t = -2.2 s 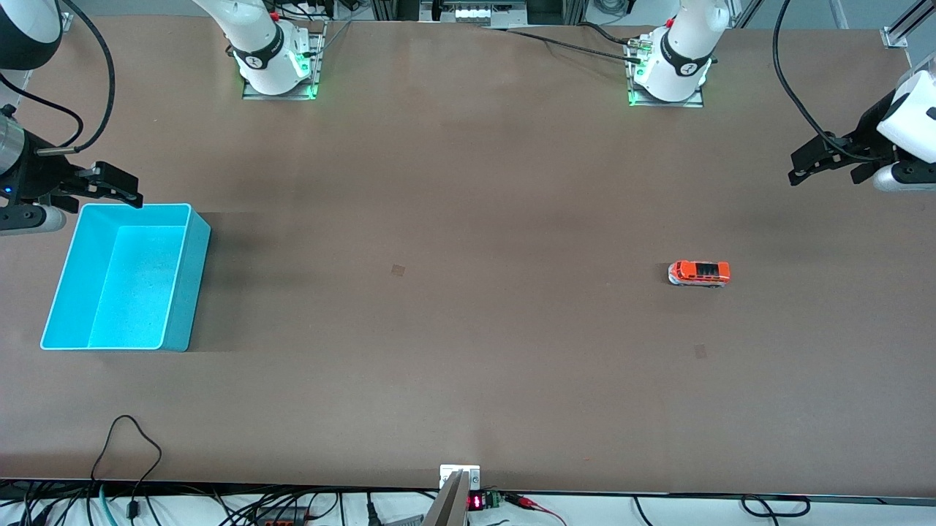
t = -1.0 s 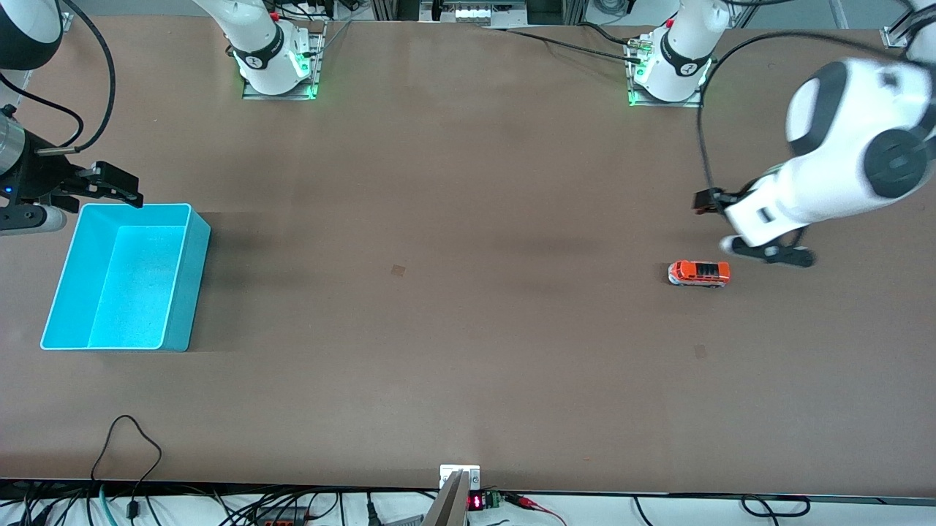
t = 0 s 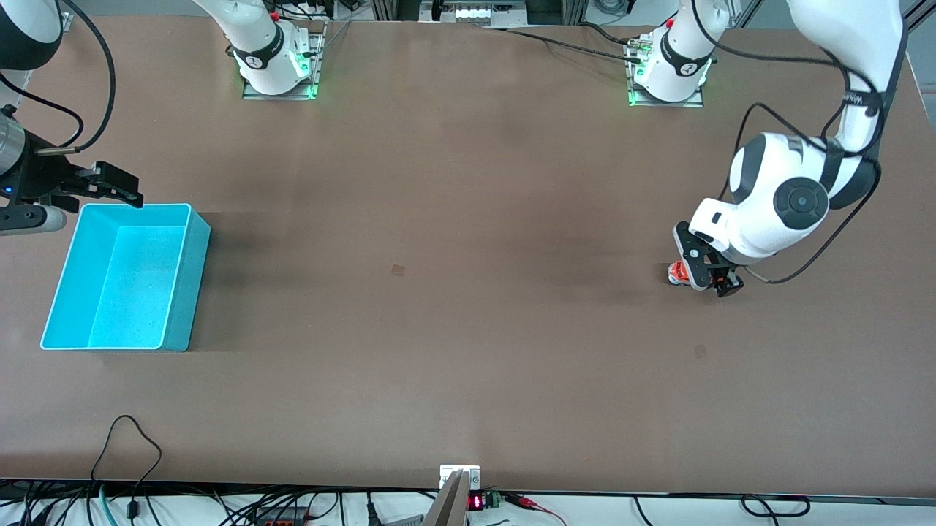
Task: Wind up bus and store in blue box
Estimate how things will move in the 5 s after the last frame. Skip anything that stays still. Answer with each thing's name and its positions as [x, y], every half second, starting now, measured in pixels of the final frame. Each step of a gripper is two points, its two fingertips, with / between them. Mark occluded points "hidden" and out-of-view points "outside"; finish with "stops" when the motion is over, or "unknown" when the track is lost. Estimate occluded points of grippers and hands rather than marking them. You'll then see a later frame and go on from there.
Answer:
orange toy bus: [699, 273] [699, 273] [699, 273] [699, 273] [698, 273] [697, 272] [695, 270] [704, 270] [723, 269] [742, 269] [746, 268]
robot's left gripper: [693, 246]/[708, 285] [700, 252]/[705, 290] [701, 251]/[707, 289] [701, 253]/[707, 289] [699, 251]/[706, 286] [695, 260]/[699, 280] [695, 260]/[699, 280] [704, 260]/[708, 280] [725, 259]/[730, 279] [743, 259]/[748, 279] [752, 254]/[758, 279]

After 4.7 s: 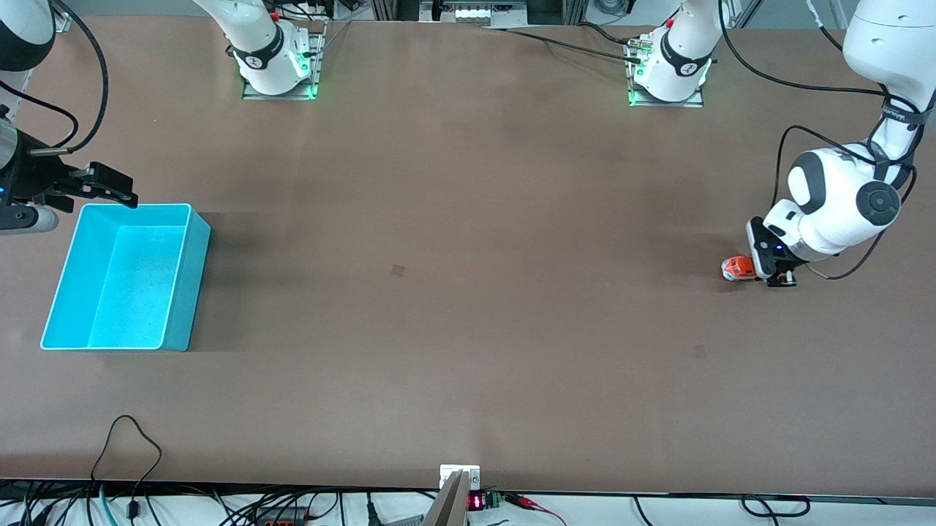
orange toy bus: [752, 269] [735, 268] [670, 273] [557, 281] [431, 292] [295, 304] [229, 310] [220, 311] stops
robot's left gripper: [752, 259]/[757, 279] [749, 251]/[754, 286] [748, 253]/[750, 292] [720, 274]/[726, 315] [702, 279]/[726, 317] [715, 290]/[755, 322] [737, 287]/[787, 296] [791, 265]/[845, 263] [796, 247]/[851, 244] [800, 234]/[855, 231] [797, 216]/[853, 214]
robot's right gripper: [74, 206]/[132, 202] [74, 206]/[132, 202] [74, 206]/[132, 202] [74, 206]/[132, 202] [75, 207]/[132, 203] [88, 215]/[144, 211] [99, 226]/[153, 212] [127, 263]/[167, 228] [188, 314]/[209, 274] [208, 333]/[222, 294] [206, 333]/[216, 294]

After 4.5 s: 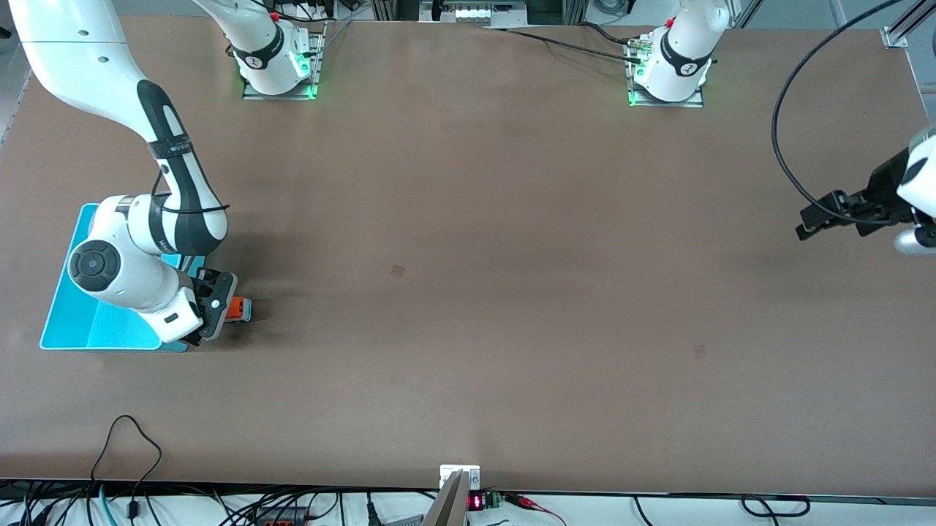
orange toy bus: [221, 311] [221, 312] [222, 312] [222, 313] [232, 314] [192, 298] [96, 264] [114, 275] [131, 282] [139, 282] [140, 282]
robot's left gripper: [800, 234]/[855, 231] [797, 216]/[853, 214] [797, 211]/[852, 209] [800, 200]/[856, 200] [797, 200]/[852, 198] [796, 193]/[852, 192] stops
robot's right gripper: [208, 333]/[222, 294] [206, 333]/[216, 294] [212, 329]/[220, 296] [218, 324]/[223, 303] [225, 326]/[236, 305] [181, 297]/[204, 283] [70, 262]/[96, 259] [97, 278]/[120, 277] [121, 286]/[143, 285] [119, 287]/[152, 286] [90, 290]/[132, 288]

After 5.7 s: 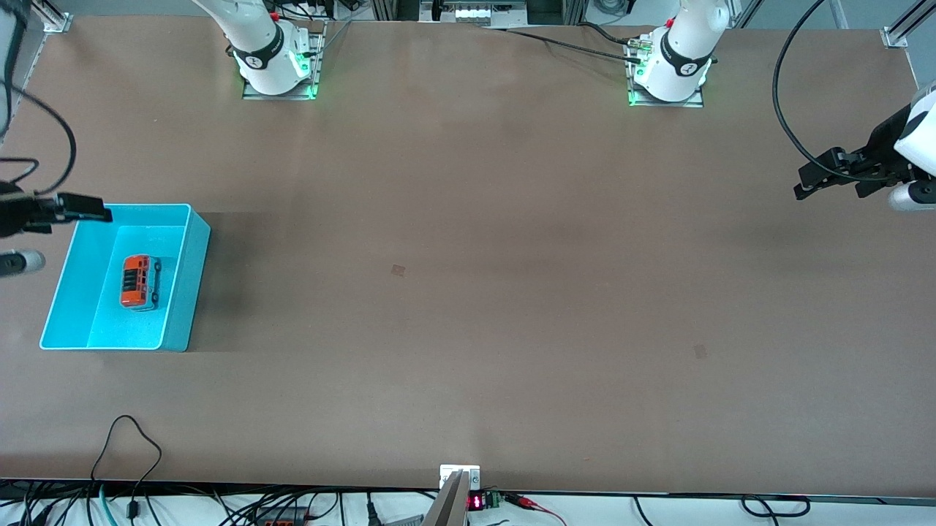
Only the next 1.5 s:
robot's right gripper: [53, 225]/[108, 215] [67, 200]/[122, 193] [81, 182]/[139, 177] [70, 186]/[129, 182]

